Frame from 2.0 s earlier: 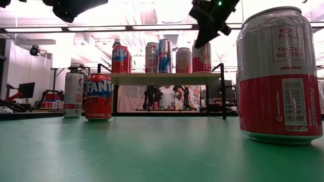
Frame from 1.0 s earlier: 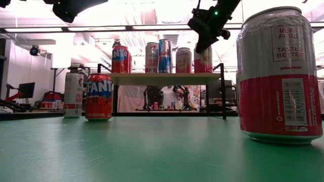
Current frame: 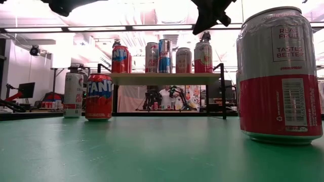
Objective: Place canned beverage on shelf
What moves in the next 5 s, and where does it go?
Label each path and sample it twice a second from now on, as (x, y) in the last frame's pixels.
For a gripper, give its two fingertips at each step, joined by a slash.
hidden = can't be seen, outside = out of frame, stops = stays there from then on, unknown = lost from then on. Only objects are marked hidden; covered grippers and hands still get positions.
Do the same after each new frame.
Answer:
robot's left gripper: outside (95, 8)/outside (96, 24)/(94, 22) (88, 23)/(88, 22) (87, 20)/(87, 20) (85, 21)/(85, 21) (85, 20)/(85, 20) (86, 17)/(86, 17) (91, 25)/(91, 25) (91, 50)/(91, 50) (92, 53)/(92, 53)
robot's right gripper: (193, 35)/(193, 35) (194, 35)/(194, 35) (196, 35)/(196, 35) (197, 38)/(197, 38) (199, 43)/(199, 43) (204, 47)/(204, 47) (202, 52)/(202, 52) (194, 32)/(194, 32) (194, 14)/(194, 14) (189, 26)/(189, 26) (159, 10)/(159, 10)

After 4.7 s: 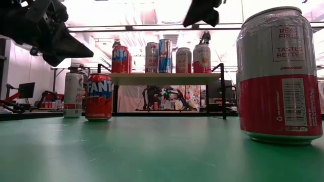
red Fanta can: (99, 97) (99, 97) (99, 97) (99, 97) (99, 97) (100, 97) (101, 94) (102, 87) (104, 73) (110, 33) (117, 38)
robot's left gripper: (92, 53)/(92, 53) (92, 52)/(92, 52) (92, 55)/(92, 55) (91, 59)/(94, 54) (87, 67)/(97, 63) (90, 77)/(101, 76) (94, 85)/(107, 85) (96, 84)/(106, 84) (96, 62)/(104, 57) (102, 22)/(110, 18) (111, 28)/(118, 26)
robot's right gripper: (184, 25)/(184, 25) (149, 6)/(149, 6) (131, 32)/(131, 32) (135, 43)/(135, 43) (135, 42)/(135, 42) (135, 43)/(135, 43) (135, 43)/(135, 43) (135, 43)/(135, 43) (137, 43)/(137, 43) (139, 39)/(139, 39) (139, 38)/(139, 38)

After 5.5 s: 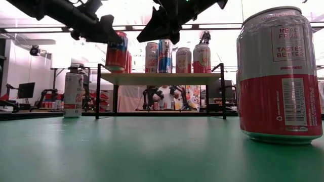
robot's left gripper: (111, 41)/(120, 40) (113, 47)/(122, 47) (113, 48)/(124, 46) (112, 47)/(124, 45) (113, 38)/(124, 37) (114, 23)/(124, 20) (105, 26)/(110, 25) (95, 45)/(99, 46) (92, 35)/(96, 36) (96, 36)/(98, 36) (99, 41)/(101, 41)
robot's right gripper: (139, 38)/(139, 38) (139, 38)/(139, 38) (139, 38)/(139, 38) (139, 38)/(139, 38) (139, 38)/(139, 38) (139, 38)/(139, 38) (138, 36)/(138, 36) (135, 39)/(135, 39) (134, 45)/(134, 45) (132, 44)/(132, 44) (125, 32)/(125, 32)

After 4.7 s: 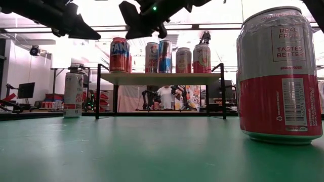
robot's left gripper: (97, 38)/(99, 37) (99, 41)/(101, 41) (100, 38)/(102, 39) (97, 38)/(98, 39) (92, 39)/(94, 40) (92, 40)/(94, 41) (93, 41)/(95, 43) (93, 41)/(95, 43) (96, 37)/(97, 38) (99, 31)/(100, 32) (101, 25)/(102, 25)
robot's right gripper: (128, 39)/(128, 39) (123, 28)/(123, 28) (120, 33)/(120, 33) (129, 37)/(129, 37) (129, 45)/(129, 45) (131, 49)/(131, 49) (127, 55)/(127, 55) (124, 52)/(124, 52) (132, 34)/(132, 34) (159, 34)/(159, 34) (194, 26)/(194, 26)

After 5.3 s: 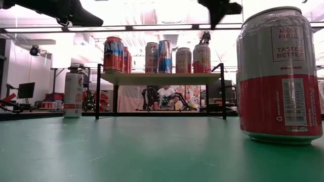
robot's right gripper: (211, 30)/(211, 30) (246, 52)/(246, 52) (240, 60)/(246, 60) (240, 65)/(252, 66) (240, 68)/(253, 69) (237, 68)/(250, 69) (238, 71)/(251, 72) (237, 69)/(251, 70) (236, 69)/(250, 70) (236, 70)/(250, 71) (232, 67)/(246, 68)

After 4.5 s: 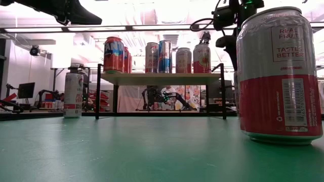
slim white Celsius can: (244, 95) (245, 95) (245, 95) (245, 95) (245, 95) hidden hidden hidden (221, 46) (170, 41) (142, 37)
robot's left gripper: (99, 22)/(100, 21) (99, 22)/(100, 21) (99, 23)/(100, 22) (99, 23)/(100, 22) (99, 23)/(100, 22) (99, 23)/(100, 22) (99, 23)/(100, 22) (101, 23)/(101, 21) (111, 16)/(111, 13) (122, 20)/(122, 16) (122, 38)/(129, 35)
robot's right gripper: (236, 70)/(250, 71) (232, 67)/(246, 68) (236, 70)/(249, 71) (237, 73)/(250, 74) (238, 81)/(251, 81) (241, 93)/(256, 93) (242, 89)/(253, 89) (248, 67)/(259, 68) (215, 25)/(222, 36) (168, 30)/(175, 41) (138, 26)/(146, 37)

